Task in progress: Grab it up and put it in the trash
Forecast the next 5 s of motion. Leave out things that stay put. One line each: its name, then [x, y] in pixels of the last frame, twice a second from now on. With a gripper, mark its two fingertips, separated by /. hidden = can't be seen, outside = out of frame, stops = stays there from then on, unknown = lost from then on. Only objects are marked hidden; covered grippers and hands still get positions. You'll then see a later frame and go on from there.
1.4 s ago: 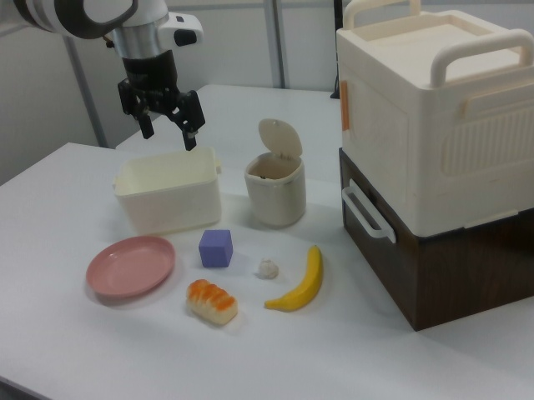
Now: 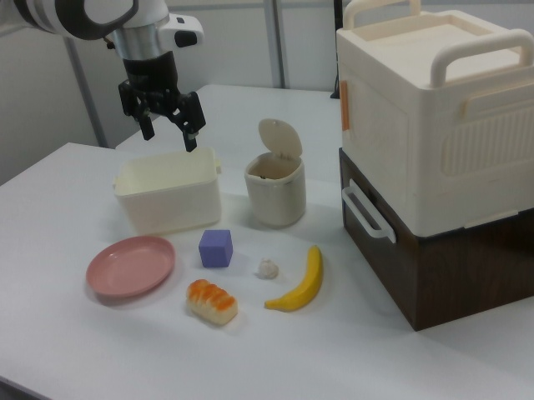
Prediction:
gripper: [191, 149]/[152, 139] [191, 149]/[152, 139] [191, 150]/[153, 140] [197, 164]/[159, 156] [225, 203]/[189, 197] [244, 225]/[208, 220] [266, 254]/[230, 251] [278, 272]/[243, 268] [289, 266]/[255, 264] [287, 274]/[259, 273] [275, 277]/[273, 277]

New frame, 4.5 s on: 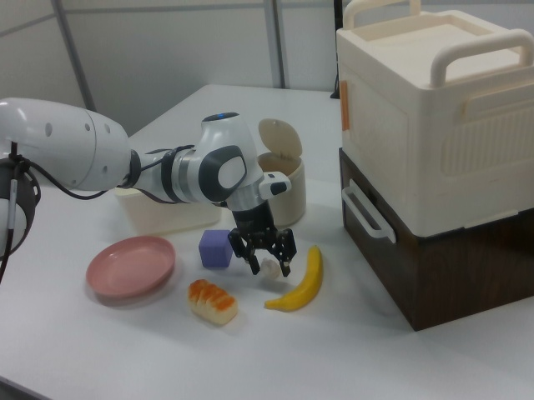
white crumpled paper ball: [270, 269] [276, 268] [282, 268] [285, 268] [288, 269] [284, 249] [278, 223] [274, 199] [272, 176] [270, 157] hidden
gripper: [287, 274]/[259, 273] [275, 277]/[273, 277] [281, 277]/[271, 276] [300, 271]/[265, 269] [305, 271]/[277, 270] [296, 271]/[289, 271] [288, 242]/[283, 241] [272, 176]/[267, 176] [266, 140]/[262, 140] [272, 157]/[267, 157] [275, 159]/[264, 159]

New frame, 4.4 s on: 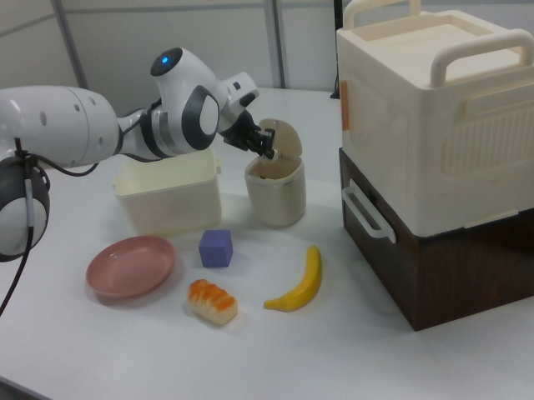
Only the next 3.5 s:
gripper: [272, 156]/[267, 156] [274, 159]/[266, 159] [285, 155]/[255, 157] [287, 148]/[257, 150] [224, 141]/[194, 137] [174, 145]/[140, 140] [175, 151]/[144, 142] [183, 145]/[155, 133]

